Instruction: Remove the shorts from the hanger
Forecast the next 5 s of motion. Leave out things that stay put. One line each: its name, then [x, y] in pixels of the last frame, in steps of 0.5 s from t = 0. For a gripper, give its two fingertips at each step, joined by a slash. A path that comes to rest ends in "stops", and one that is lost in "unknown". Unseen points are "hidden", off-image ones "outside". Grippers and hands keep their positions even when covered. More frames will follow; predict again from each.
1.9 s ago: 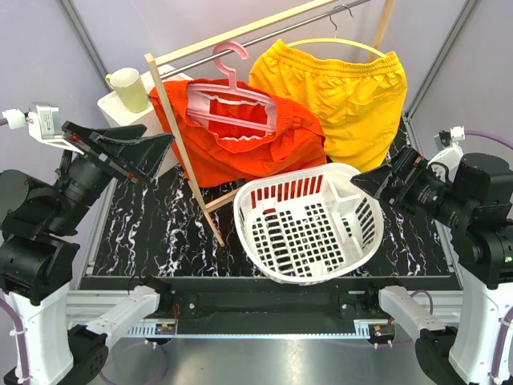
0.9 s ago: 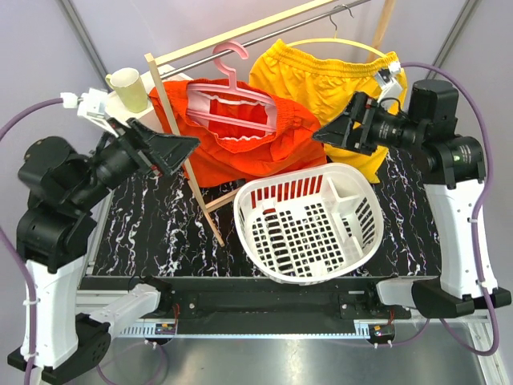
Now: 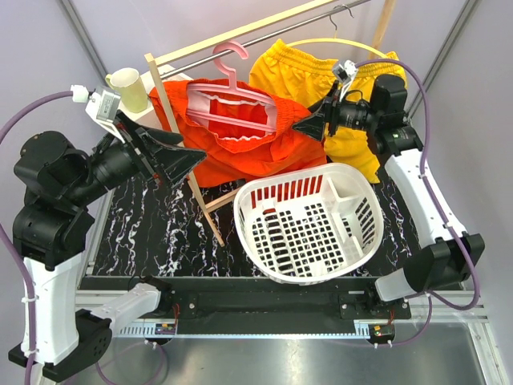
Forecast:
orange shorts: [239, 135] [236, 135] [235, 138] [236, 132] [238, 130] [250, 149] [263, 175] [268, 190] [270, 195] stops
pink plastic hanger: [231, 98] [223, 99] [224, 100] [224, 90] [229, 87] [242, 114] [256, 145] [262, 158] [263, 163] [259, 161] [254, 163]
robot's left gripper: [185, 136]/[206, 149] [187, 134]/[207, 148] [191, 134]/[211, 147] [195, 133]/[214, 147] [193, 138]/[211, 153] [204, 142]/[220, 153] [236, 141]/[255, 145] [246, 129]/[265, 129] [262, 136]/[281, 138] [266, 135]/[282, 137] [266, 138]/[268, 139]
robot's right gripper: [292, 127]/[300, 115] [282, 125]/[282, 122] [283, 127]/[283, 127] [281, 117]/[281, 117] [282, 107]/[282, 107] [286, 139]/[286, 139] [307, 174]/[307, 173] [315, 194]/[315, 193] [317, 198]/[317, 198] [313, 194]/[313, 194] [313, 195]/[315, 193]

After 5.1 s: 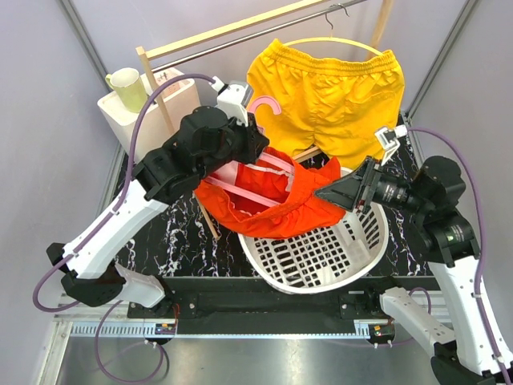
orange shorts: [268, 195] [264, 184] [259, 171] [255, 162] [255, 162] [255, 163] [258, 164] [259, 164] [261, 165] [265, 168] [266, 175]
pink plastic hanger: [253, 164] [254, 156] [255, 145] [254, 138] [254, 138] [255, 139] [258, 139] [259, 140] [259, 137] [259, 132] [270, 129]
robot's left gripper: [264, 139]/[267, 140] [259, 121]/[262, 122] [264, 107]/[267, 108] [265, 106]/[268, 107] [269, 108]/[272, 109] [269, 108]/[272, 109] [271, 108]/[274, 109] [273, 108]/[276, 109] [268, 112]/[271, 113] [251, 105]/[255, 106] [260, 96]/[263, 96]
robot's right gripper: [315, 191]/[319, 188] [323, 154]/[337, 151] [313, 150]/[327, 144] [295, 149]/[314, 140] [301, 143]/[310, 140] [297, 146]/[318, 136] [310, 146]/[321, 140] [317, 149]/[330, 144] [329, 150]/[329, 150] [349, 163]/[349, 163] [339, 172]/[339, 172]

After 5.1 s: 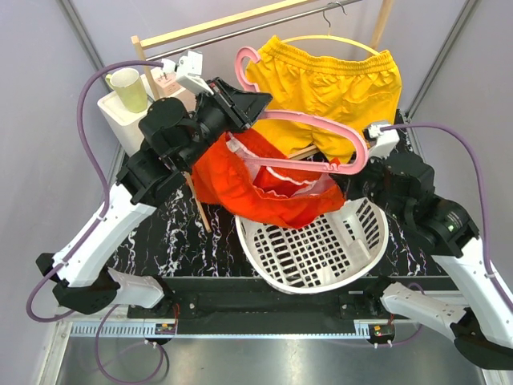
orange shorts: [265, 177] [298, 164] [330, 151] [369, 155] [334, 193] [309, 224] [300, 241] stops
pink plastic hanger: [273, 129] [257, 135] [240, 142] [239, 149] [237, 149] [238, 149] [244, 149] [246, 156] [253, 165] [256, 165] [256, 150]
robot's left gripper: [266, 96]/[269, 95] [267, 97]/[269, 96] [223, 107]/[226, 107] [227, 121]/[230, 121] [221, 121]/[223, 120] [221, 120]/[224, 120] [233, 120]/[236, 120] [240, 129]/[242, 129] [247, 136]/[250, 136] [249, 139]/[252, 139] [223, 137]/[242, 136]
robot's right gripper: [333, 171]/[333, 171] [324, 147]/[324, 147] [388, 89]/[388, 89] [440, 64]/[440, 64] [343, 110]/[343, 110] [317, 172]/[317, 172] [298, 216]/[321, 219] [322, 215]/[345, 214] [317, 212]/[331, 203] [306, 196]/[307, 196] [301, 179]/[301, 179]

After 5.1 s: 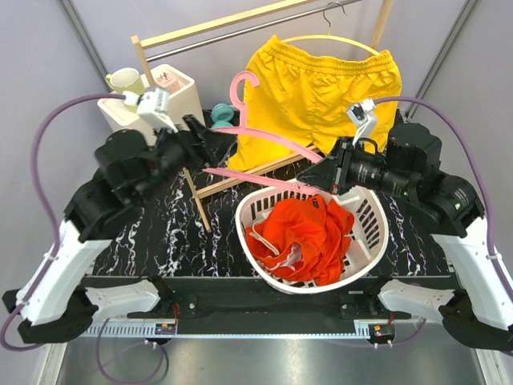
pink plastic hanger: [256, 148] [246, 122] [232, 94] [230, 87] [230, 95] [227, 104] [219, 110] [211, 106] [201, 106] [204, 113] [202, 108]
robot's left gripper: [216, 136]/[235, 136] [190, 140]/[212, 138] [195, 139]/[223, 137] [192, 137]/[221, 135] [198, 137]/[227, 134] [194, 134]/[224, 130] [191, 133]/[220, 129] [183, 125]/[213, 122] [196, 122]/[227, 122] [211, 115]/[242, 122] [216, 117]/[246, 137]
robot's right gripper: [300, 175]/[300, 175] [291, 147]/[291, 147] [268, 119]/[268, 119] [267, 113]/[267, 113] [274, 119]/[274, 119] [276, 131]/[276, 131] [271, 141]/[271, 141] [258, 153]/[263, 145] [272, 154]/[296, 143] [354, 104]/[383, 115] [382, 87]/[414, 89]

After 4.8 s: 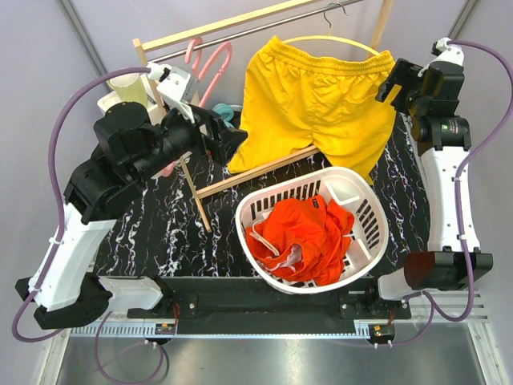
pink plastic hanger: [197, 105] [208, 111] [212, 103] [209, 102] [206, 97] [214, 103] [209, 109] [210, 111] [204, 111] [193, 109] [198, 109]
yellow shorts: [319, 107] [318, 107] [318, 107] [313, 100] [318, 100] [315, 97] [300, 116] [293, 137] [293, 147] stops
yellow hanger with metal hook: [329, 43] [331, 42] [330, 42] [330, 39] [327, 38] [318, 28] [298, 60] [287, 91] [284, 103] [281, 108] [279, 108]
robot's left gripper: [217, 115]/[247, 132] [217, 123]/[246, 146] [218, 125]/[246, 149] [221, 127]/[248, 151] [226, 131]/[252, 155] [229, 133]/[254, 156] [245, 126]/[268, 147] [281, 102]/[306, 108] [277, 94]/[300, 89] [283, 107]/[295, 92] [286, 110]/[293, 98]
robot's right gripper: [382, 87]/[411, 98] [387, 84]/[418, 77] [369, 86]/[393, 66] [366, 95]/[371, 90] [365, 91]/[366, 89] [352, 79]/[354, 78] [325, 97]/[326, 97] [313, 135]/[315, 135] [318, 147]/[319, 147] [313, 150]/[315, 149] [312, 149]/[314, 148]

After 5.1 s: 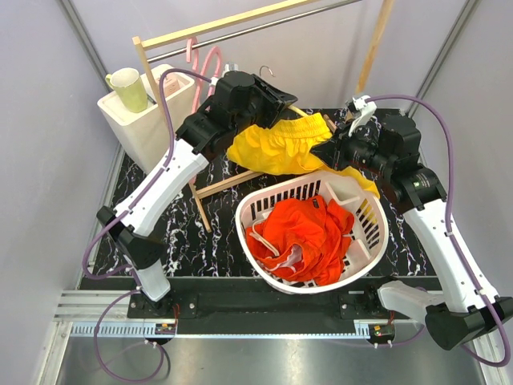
pink plastic hanger: [201, 109] [212, 108] [207, 102] [205, 101] [208, 101] [207, 102] [206, 103] [196, 104] [178, 106] [180, 112] [178, 113]
yellow shorts: [292, 149] [298, 149] [303, 153] [309, 147] [309, 146] [309, 148] [308, 151] [308, 154] [307, 160] [311, 168] [316, 174]
yellow hanger with metal hook: [278, 108] [288, 100] [290, 101] [294, 96] [295, 92] [298, 100] [302, 109] [304, 111] [301, 118] [304, 127] [301, 130]
robot's left gripper: [288, 107]/[293, 98] [301, 100]/[303, 97] [304, 103]/[305, 101] [308, 99]/[309, 97] [309, 96]/[310, 95] [309, 98]/[309, 97] [305, 98]/[306, 97] [307, 93]/[307, 92] [298, 97]/[298, 97] [306, 108]/[306, 107] [304, 117]/[304, 117]
robot's right gripper: [312, 149]/[314, 148] [319, 149]/[321, 148] [315, 151]/[334, 144] [315, 123]/[332, 120] [320, 125]/[329, 123] [324, 129]/[324, 129] [335, 171]/[335, 171] [338, 186]/[338, 186] [321, 154]/[321, 154] [329, 129]/[329, 129] [374, 76]/[374, 76]

